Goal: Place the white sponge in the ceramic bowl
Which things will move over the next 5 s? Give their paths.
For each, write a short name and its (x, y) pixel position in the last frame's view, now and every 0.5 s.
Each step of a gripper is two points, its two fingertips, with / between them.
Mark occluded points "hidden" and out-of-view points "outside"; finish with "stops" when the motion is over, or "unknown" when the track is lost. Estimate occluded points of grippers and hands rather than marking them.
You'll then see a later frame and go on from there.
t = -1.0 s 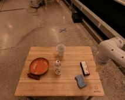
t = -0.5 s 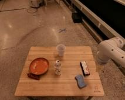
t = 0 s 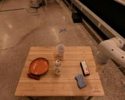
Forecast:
robot's right gripper: (96, 71)/(93, 59) (96, 71)/(93, 59) (96, 71)/(93, 59) (94, 71)/(89, 60) (86, 74)/(78, 65) (86, 78)/(76, 72) (86, 78)/(75, 74) (87, 78)/(76, 77) (86, 79)/(75, 78) (84, 80)/(75, 80) (79, 78)/(78, 78)

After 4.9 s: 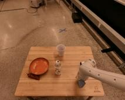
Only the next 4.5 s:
blue-grey sponge: (81, 81) (79, 77) (78, 75) (78, 73) (72, 69) (66, 63) (58, 61) (50, 62) (44, 63) (41, 64)
robot's right gripper: (80, 79)/(78, 79) (78, 75)/(77, 75) (77, 72)/(76, 71) (77, 72)/(76, 71) (72, 66)/(71, 65) (65, 61)/(64, 61) (57, 59)/(56, 59) (49, 60)/(48, 60) (43, 61)/(42, 61) (41, 63)/(38, 63)

